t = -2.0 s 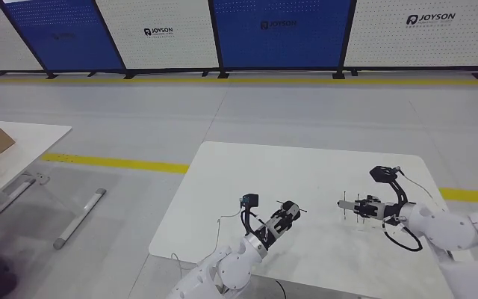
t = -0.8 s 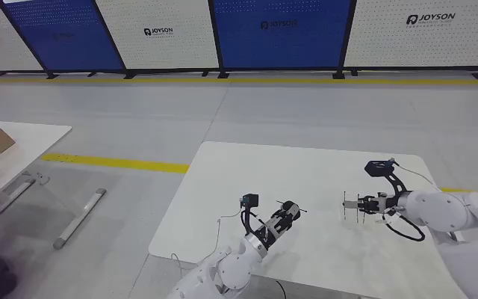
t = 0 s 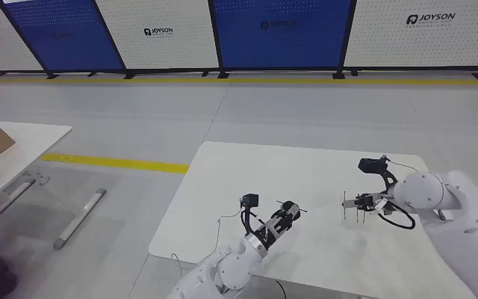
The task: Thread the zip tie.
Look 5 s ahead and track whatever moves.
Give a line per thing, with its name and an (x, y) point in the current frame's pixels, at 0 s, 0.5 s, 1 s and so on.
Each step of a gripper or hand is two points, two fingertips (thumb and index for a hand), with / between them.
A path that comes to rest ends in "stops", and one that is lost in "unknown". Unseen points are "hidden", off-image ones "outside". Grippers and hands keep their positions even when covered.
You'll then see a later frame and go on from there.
black zip tie: (358, 208) (358, 208) (358, 208) (358, 208) (358, 208) (358, 208) (356, 206) (356, 202) (359, 200) (360, 193) (353, 179)
robot's right gripper: (342, 205)/(383, 207) (339, 200)/(379, 206) (340, 201)/(368, 207) (341, 203)/(365, 209) (345, 205)/(363, 209) (346, 207)/(361, 211) (349, 208)/(358, 210) (354, 204)/(354, 204) (359, 199)/(359, 199) (360, 203)/(360, 203) (347, 178)/(347, 178)

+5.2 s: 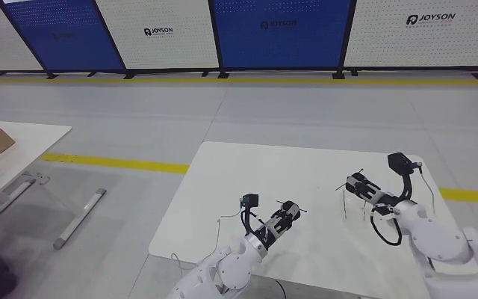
black zip tie: (292, 206) (292, 206) (292, 206) (292, 206) (292, 206) (292, 206) (285, 200) (283, 197) stops
black zip tie: (349, 179) (340, 186) (338, 186) (337, 185) (337, 185) (337, 185) (337, 185) (328, 189) (327, 191) (321, 193) (314, 195)
robot's left gripper: (298, 204)/(298, 204) (298, 204)/(298, 204) (298, 204)/(298, 204) (298, 204)/(298, 204) (298, 204)/(298, 204) (298, 204)/(298, 204) (295, 201)/(296, 201) (288, 194)/(288, 194) stops
robot's right gripper: (346, 178)/(346, 178) (338, 184)/(338, 184) (337, 184)/(337, 184) (335, 183)/(335, 183) (335, 183)/(335, 183) (335, 183)/(335, 183) (335, 183)/(335, 183) (330, 183)/(330, 183) (325, 188)/(325, 188) (314, 189)/(314, 190) (312, 192)/(313, 192)

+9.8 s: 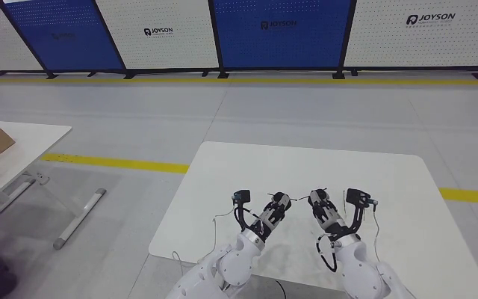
robot's right gripper: (311, 191)/(311, 191) (308, 191)/(308, 192) (306, 193)/(306, 193) (307, 192)/(307, 192) (303, 194)/(303, 194) (306, 194)/(306, 194) (300, 193)/(310, 197) (304, 196)/(305, 196) (302, 195)/(303, 196) (296, 196)/(310, 200) (303, 197)/(303, 197)

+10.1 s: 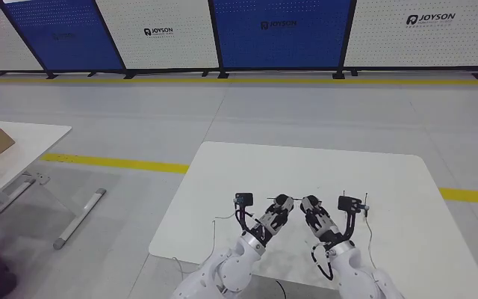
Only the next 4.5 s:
black zip tie: (306, 200) (306, 200) (306, 200) (307, 200) (308, 200) (308, 200) (307, 200) (306, 200) (305, 195) (302, 189)
robot's left gripper: (289, 196)/(293, 197) (293, 197)/(294, 197) (294, 198)/(294, 198) (283, 196)/(298, 197) (291, 196)/(291, 196) (292, 197)/(293, 197) (287, 195)/(295, 196) (294, 198)/(294, 198) (290, 193)/(290, 193) (287, 187)/(287, 187)
robot's right gripper: (302, 198)/(303, 198) (302, 198)/(302, 198) (302, 198)/(302, 198) (303, 198)/(304, 198) (304, 198)/(304, 198) (304, 198)/(304, 198) (303, 198)/(304, 198) (303, 198)/(303, 198) (301, 196)/(307, 197) (307, 198)/(338, 205)

